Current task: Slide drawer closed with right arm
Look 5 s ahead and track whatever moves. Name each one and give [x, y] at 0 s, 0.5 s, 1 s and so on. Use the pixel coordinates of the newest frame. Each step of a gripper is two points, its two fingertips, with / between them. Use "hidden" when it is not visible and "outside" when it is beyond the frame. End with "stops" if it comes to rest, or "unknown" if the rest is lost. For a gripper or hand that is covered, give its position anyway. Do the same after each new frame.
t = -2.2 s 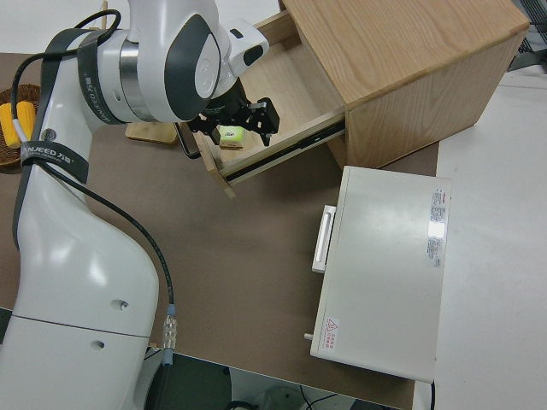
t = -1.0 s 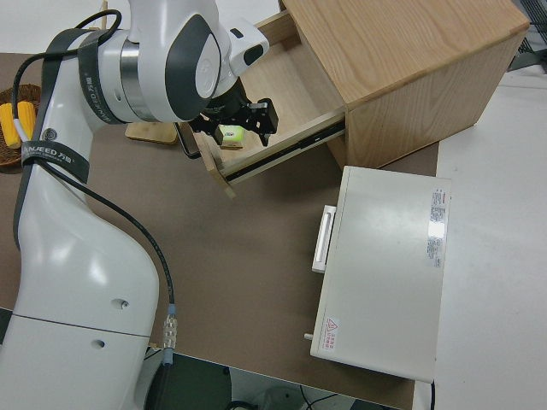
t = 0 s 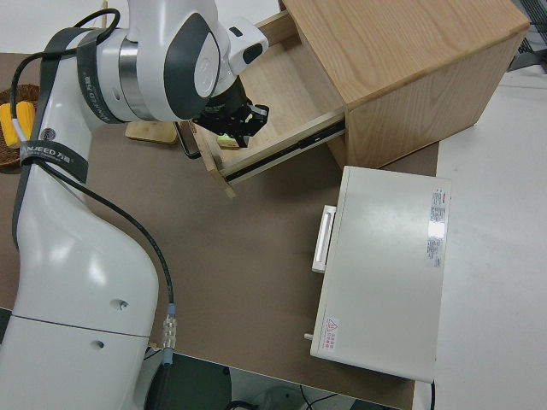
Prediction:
wooden drawer with black handle: [253, 101] [253, 101] [253, 101] [253, 101] [253, 101] [253, 101] [253, 101] [253, 101] [253, 101] [257, 99] [266, 95]
small green carton: [232, 129] [232, 129] [232, 129] [232, 129] [232, 129] [232, 129] [232, 129] [232, 129] [232, 129] [236, 127] [245, 123]
black robot gripper: [240, 145]/[245, 146] [222, 143]/[227, 144] [205, 141]/[209, 142] [183, 140]/[187, 141] [142, 146]/[146, 145] [137, 154]/[142, 152] [138, 162]/[143, 159] [140, 170]/[145, 165] [156, 164]/[161, 161] [171, 159]/[177, 156] [185, 154]/[191, 150]

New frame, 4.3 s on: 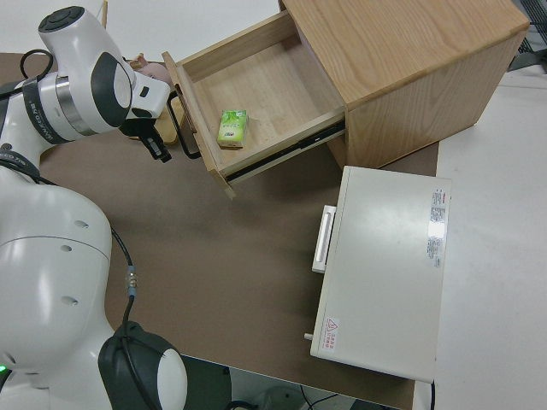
wooden drawer with black handle: [253, 101] [262, 97] [270, 92] [291, 82] [321, 69] [350, 55] [363, 49] [367, 47] stops
small green carton: [232, 129] [241, 125] [250, 120] hidden hidden hidden hidden hidden hidden hidden hidden
black robot gripper: [164, 161]/[170, 158] [178, 156]/[184, 153] [193, 151]/[199, 147] [220, 145]/[226, 141] [256, 138]/[262, 134] [292, 131]/[298, 128] [304, 126]/[309, 123] [308, 124]/[312, 121] [308, 124]/[313, 121] [296, 122]/[300, 119] [276, 122]/[280, 119]

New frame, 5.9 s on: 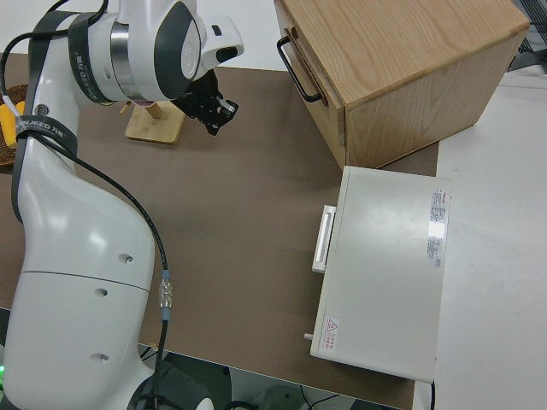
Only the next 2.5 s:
black robot gripper: [211, 134]/[215, 134] [221, 140]/[230, 140] [232, 146]/[245, 146] [235, 148]/[257, 149] [226, 142]/[260, 143] [218, 137]/[264, 138]

